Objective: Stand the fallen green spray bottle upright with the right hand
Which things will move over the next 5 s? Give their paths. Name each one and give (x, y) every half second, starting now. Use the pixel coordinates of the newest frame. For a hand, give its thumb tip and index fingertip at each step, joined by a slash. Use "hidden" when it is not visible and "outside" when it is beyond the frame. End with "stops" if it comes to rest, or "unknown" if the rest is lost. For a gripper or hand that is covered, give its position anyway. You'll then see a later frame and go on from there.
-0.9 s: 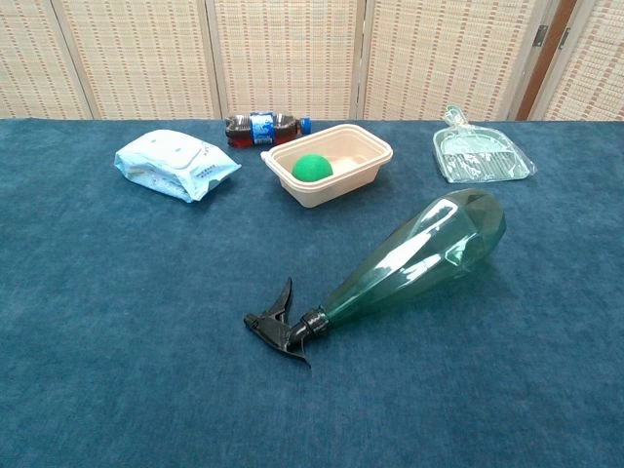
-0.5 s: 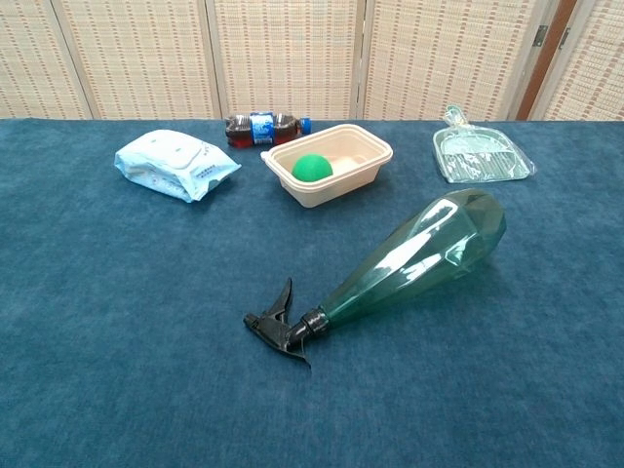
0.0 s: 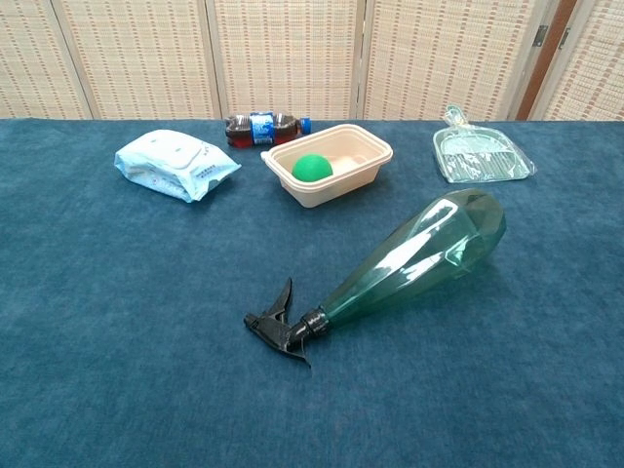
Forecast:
green spray bottle: (403, 266) (403, 266) (403, 266) (403, 266) (403, 266) (403, 266) (403, 266) (404, 267) (413, 234) (440, 163) (460, 145)
five-fingered robot hand: outside (576, 239)/(480, 128) (518, 267)/(416, 179) (470, 284)/(369, 213) (440, 298)/(342, 234) (417, 308)/(329, 254) (402, 312)/(340, 274) (396, 311)/(348, 276) (399, 267)/(365, 221) (425, 168)/(422, 106) (454, 130)/(474, 72)

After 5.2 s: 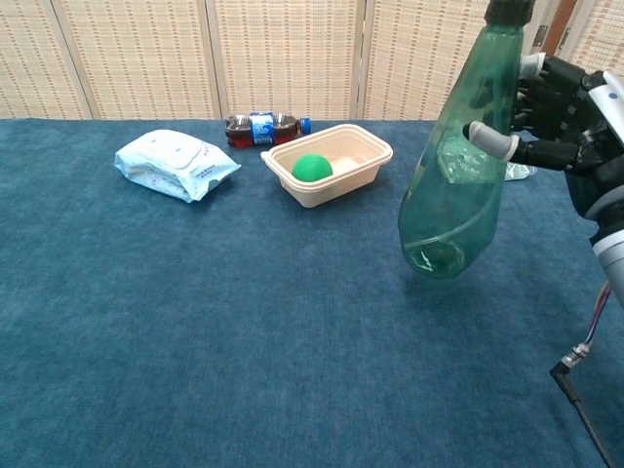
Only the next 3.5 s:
green spray bottle: (465, 152) (453, 177) (449, 191) stops
five-fingered robot hand: (467, 132)/(492, 80) (455, 160)/(478, 115) (450, 180)/(470, 130) (458, 210)/(472, 137) (485, 218)/(483, 128) (540, 229)/(543, 109) (592, 237)/(577, 112) outside

